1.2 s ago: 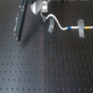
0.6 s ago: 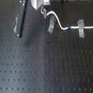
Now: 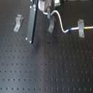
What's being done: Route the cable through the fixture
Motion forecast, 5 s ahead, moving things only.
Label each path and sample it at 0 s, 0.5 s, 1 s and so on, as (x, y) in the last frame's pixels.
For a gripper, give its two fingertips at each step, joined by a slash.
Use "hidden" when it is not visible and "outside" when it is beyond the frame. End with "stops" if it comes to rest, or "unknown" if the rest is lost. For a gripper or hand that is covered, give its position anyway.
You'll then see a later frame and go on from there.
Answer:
white cable with colored bands: (64, 31) (64, 30) (63, 26) (64, 23) (64, 21) (65, 21) (68, 22) (68, 21) (68, 20) (68, 20) (68, 22)
robot gripper: (49, 18)/(50, 17) (48, 18)/(48, 17) (44, 18)/(44, 17) (43, 20)/(44, 19) (43, 22)/(43, 20) (43, 22)/(44, 21) (43, 22)/(44, 21) (42, 22)/(44, 21) (42, 22)/(44, 21) (43, 21)/(44, 21) (46, 20)/(48, 20)

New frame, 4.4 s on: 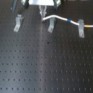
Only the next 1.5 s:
white cable with colored bands: (68, 20) (68, 22) (68, 24) (68, 25)
robot gripper: (42, 22)/(44, 22) (45, 20)/(47, 20) (49, 19)/(50, 18) (52, 17)/(53, 17)

